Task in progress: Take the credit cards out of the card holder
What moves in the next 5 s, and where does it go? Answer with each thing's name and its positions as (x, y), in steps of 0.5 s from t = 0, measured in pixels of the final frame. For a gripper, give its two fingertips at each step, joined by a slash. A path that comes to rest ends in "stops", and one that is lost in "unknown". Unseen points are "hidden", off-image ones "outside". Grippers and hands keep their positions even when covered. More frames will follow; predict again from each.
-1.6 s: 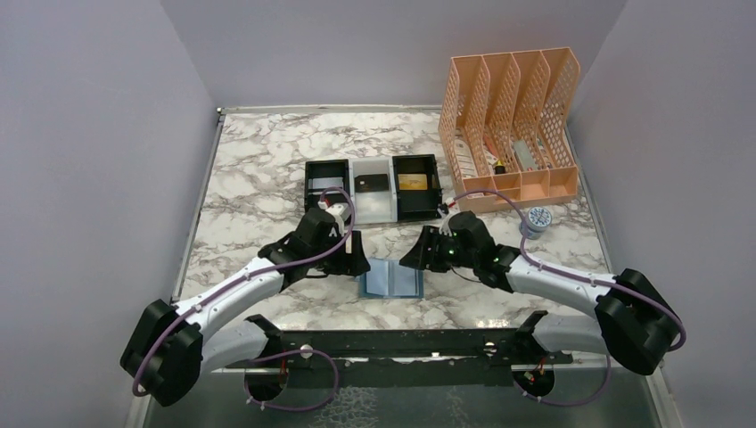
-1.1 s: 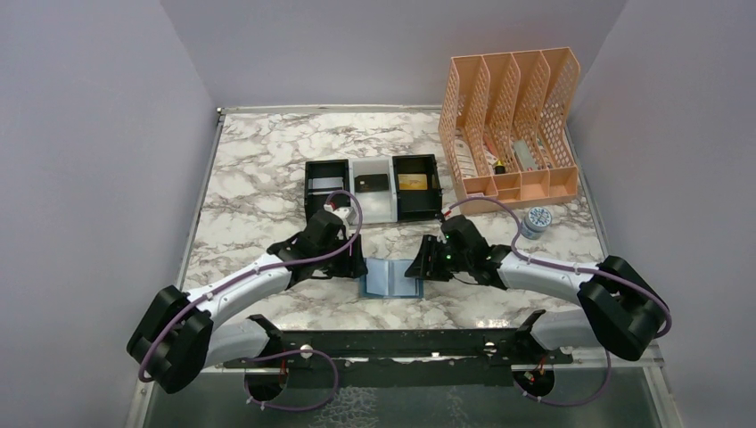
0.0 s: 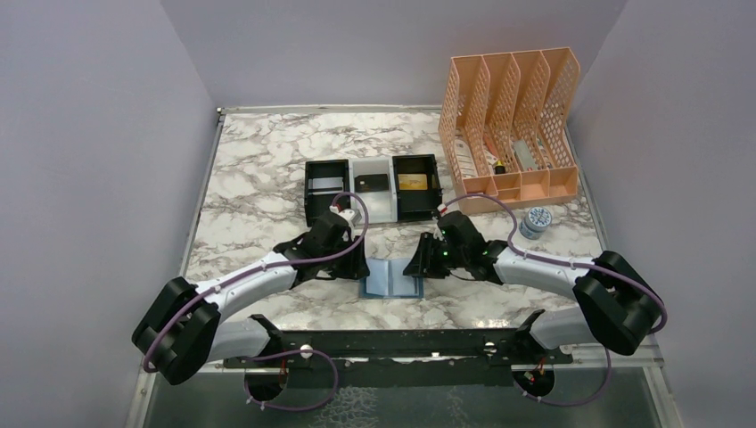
robot's right gripper: (405, 272)/(413, 274) (407, 274)/(415, 276) (406, 274)/(414, 276) (401, 273)/(409, 275) (383, 274)/(389, 275) (370, 275)/(379, 278) (373, 268)/(385, 270) (399, 264)/(413, 265) (400, 270)/(414, 272) stops

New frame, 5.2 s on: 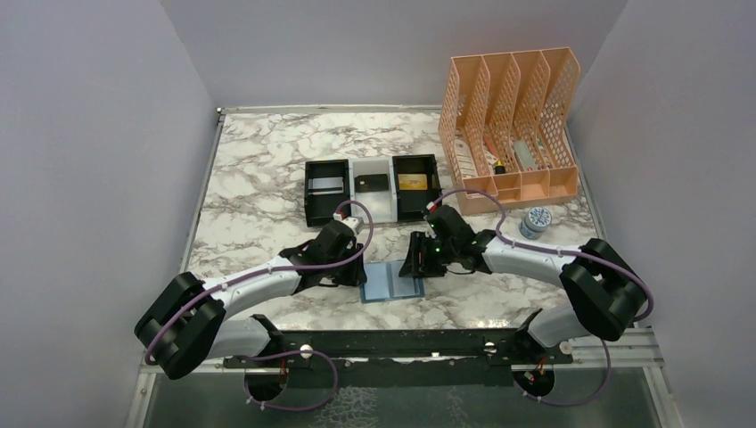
robot's left gripper: (360, 278)/(366, 279) (360, 279)/(366, 280) (360, 279)/(366, 280) (358, 276)/(369, 278) (348, 265)/(366, 266) (353, 271)/(366, 272) (356, 277)/(364, 278) (355, 275)/(363, 275) (344, 266)/(357, 266) (351, 271)/(366, 272) (357, 280)/(368, 281)
robot's right gripper: (401, 274)/(413, 276) (400, 275)/(410, 276) (394, 273)/(404, 273) (394, 272)/(404, 273) (391, 269)/(401, 271) (389, 268)/(398, 270) (381, 268)/(389, 269) (374, 275)/(381, 277) (377, 270)/(386, 272) (382, 261)/(391, 262) (380, 279)/(385, 280)

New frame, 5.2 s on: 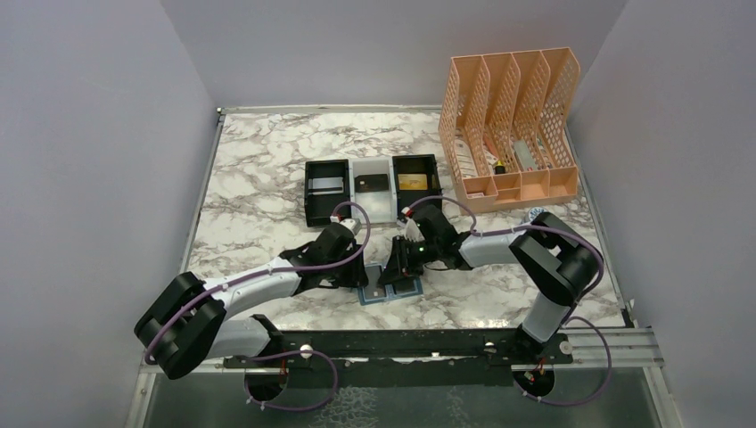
robot's left gripper: (358, 280)/(368, 281) (358, 279)/(367, 280) (368, 266)/(381, 267) (359, 281)/(371, 280) (356, 283)/(367, 282) (357, 283)/(365, 283) (360, 282)/(366, 281) stops
robot's right gripper: (379, 281)/(383, 282) (379, 282)/(383, 282) (383, 264)/(389, 265) (388, 261)/(408, 264) (382, 268)/(397, 271) (379, 275)/(386, 277) (383, 281)/(386, 281) (387, 278)/(389, 278) stops

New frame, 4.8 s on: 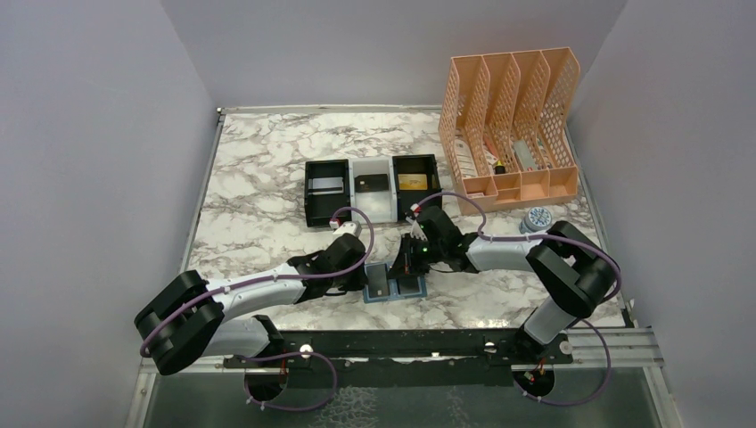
black credit card: (377, 281) (377, 281) (377, 281) (379, 281) (380, 280) (381, 280) (382, 280) (384, 279) (387, 277) stops
robot's left gripper: (363, 280)/(366, 280) (363, 280)/(366, 280) (363, 280)/(366, 280) (363, 280)/(366, 280) (363, 280)/(366, 280) (367, 270)/(380, 271) (379, 280)/(384, 280) (376, 279)/(379, 279) stops

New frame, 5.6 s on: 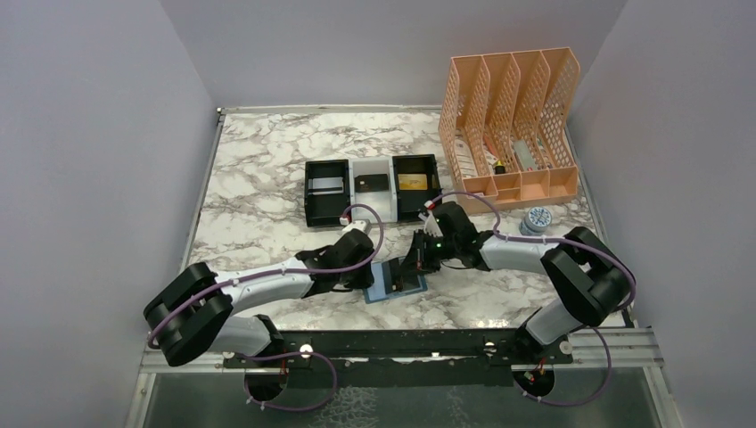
black credit card: (398, 274) (397, 275) (395, 276) (395, 277) (395, 277) (395, 277) (395, 277) (395, 275) (400, 267) (406, 249) (416, 226)
robot's left gripper: (369, 278)/(372, 279) (372, 271)/(381, 272) (377, 279)/(380, 280) (377, 279)/(379, 280) (376, 280)/(378, 280) (375, 280)/(377, 280) (375, 280)/(377, 280) (375, 280)/(377, 280) (372, 281)/(374, 281) (362, 269)/(379, 271) (334, 238)/(368, 240)
robot's right gripper: (398, 272)/(399, 272) (393, 276)/(394, 276) (392, 276)/(394, 277) (389, 277)/(391, 278) (391, 278)/(392, 278) (390, 276)/(393, 277) (389, 276)/(392, 277) (389, 279)/(390, 280) (399, 267)/(400, 267) (403, 253)/(404, 253) (416, 225)/(417, 224)

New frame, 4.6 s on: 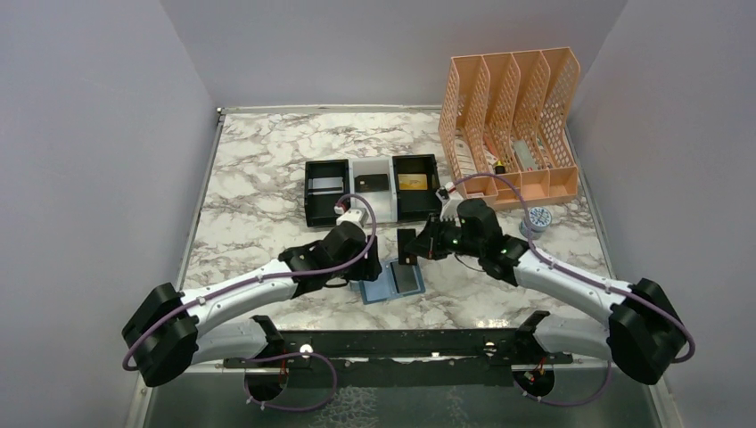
black credit card: (406, 246) (418, 221) (415, 206) (365, 184) hidden hidden hidden hidden hidden hidden hidden
robot's left gripper: (358, 265)/(380, 268) (323, 231)/(357, 232) (275, 220)/(312, 214) (266, 222)/(303, 214) stops
robot's right gripper: (406, 247)/(407, 247) (416, 223)/(417, 222) (407, 206)/(408, 205) (371, 178)/(372, 177) (371, 177)/(371, 176) (373, 177)/(373, 176) (372, 177)/(373, 176) (373, 179)/(374, 174) (372, 186)/(375, 169) stops

